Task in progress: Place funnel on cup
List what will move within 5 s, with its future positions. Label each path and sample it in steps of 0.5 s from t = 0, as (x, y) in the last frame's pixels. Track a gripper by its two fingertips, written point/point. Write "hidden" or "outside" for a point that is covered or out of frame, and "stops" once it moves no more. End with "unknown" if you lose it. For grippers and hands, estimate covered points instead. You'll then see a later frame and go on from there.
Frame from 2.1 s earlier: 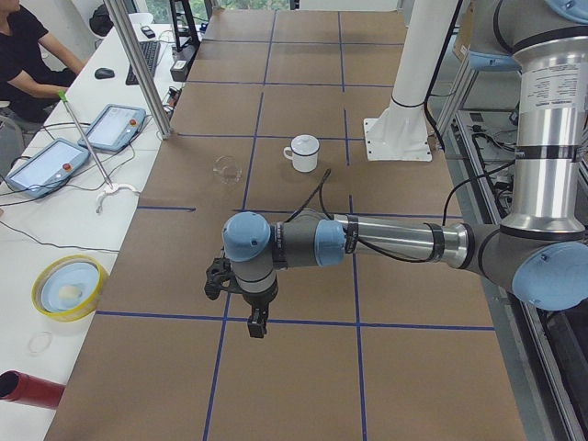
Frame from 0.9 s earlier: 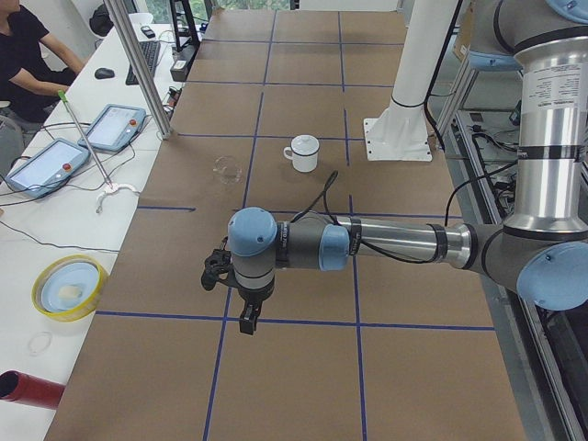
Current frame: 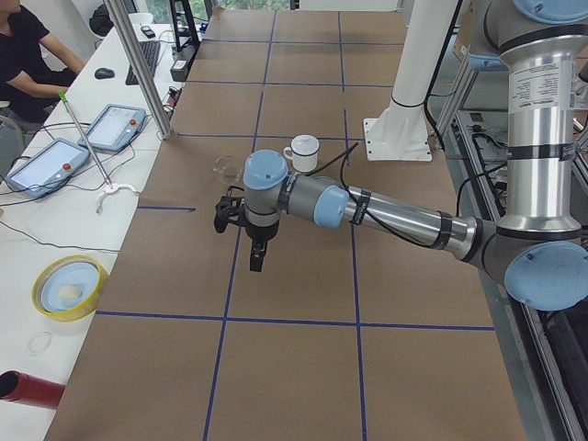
white round lid: (305, 144) (305, 144) (305, 144) (305, 144) (305, 144) (305, 144) (305, 144) (304, 145) (304, 146) (303, 147) (303, 165)
robot's left gripper: (258, 266)/(264, 238) (270, 202)/(268, 178) (283, 155)/(276, 137) (298, 144)/(289, 128) (304, 145)/(296, 131) (306, 145)/(298, 132) (306, 145)/(300, 135) (305, 142)/(302, 136) (298, 130)/(295, 124) (300, 139)/(296, 133) (303, 162)/(301, 156)

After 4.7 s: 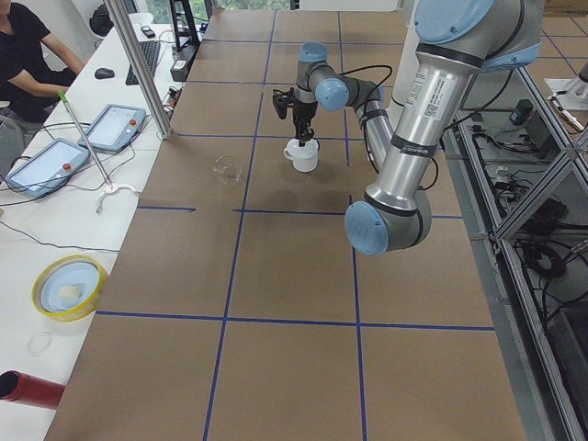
white round lid: (302, 148) (303, 175) (311, 187) (316, 192) stops
robot's left gripper: (301, 147)/(299, 141) (302, 172)/(300, 166) (309, 189)/(307, 183) (316, 192)/(314, 183) (316, 187)/(310, 170) (295, 170)/(283, 152) (262, 165)/(247, 147) (242, 171)/(228, 153) (229, 172)/(216, 157) (221, 168)/(210, 154) (215, 161)/(213, 160)

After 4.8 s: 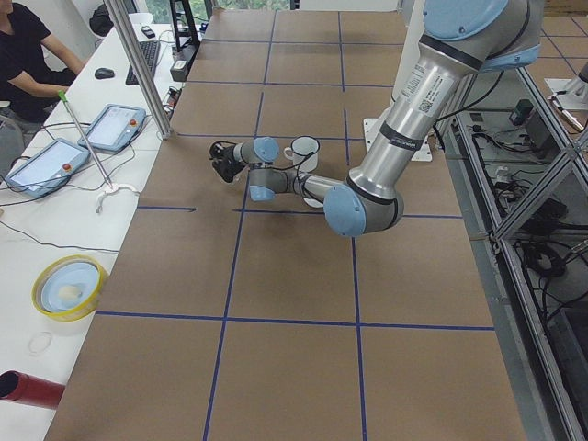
clear glass funnel: (227, 170) (227, 153) (235, 139) (261, 132) (286, 125) (294, 130) (302, 135) (304, 138) (305, 142) stops
robot's left gripper: (217, 165)/(212, 158) (211, 148)/(210, 148) (227, 124)/(226, 124) (254, 117)/(254, 116) (276, 120)/(275, 119) (293, 127)/(292, 126) (295, 129)/(294, 129) (293, 133)/(292, 133) (293, 137)/(292, 136) stops

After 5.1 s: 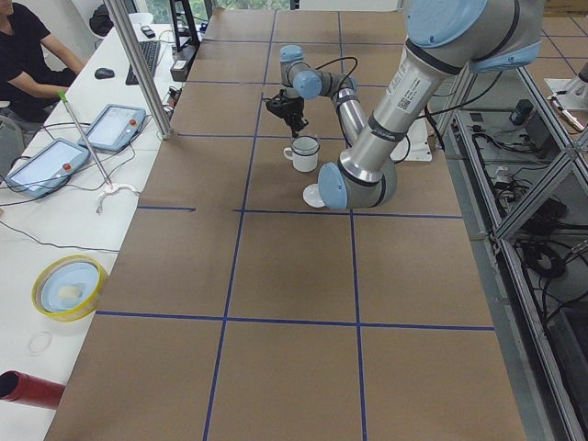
robot's left gripper: (296, 138)/(296, 138) (300, 140)/(292, 134) (292, 140)/(283, 126) (261, 166)/(260, 148) (236, 231)/(245, 207) (236, 307)/(248, 276) (238, 335)/(251, 301) (236, 329)/(248, 295) (246, 333)/(254, 298) stops

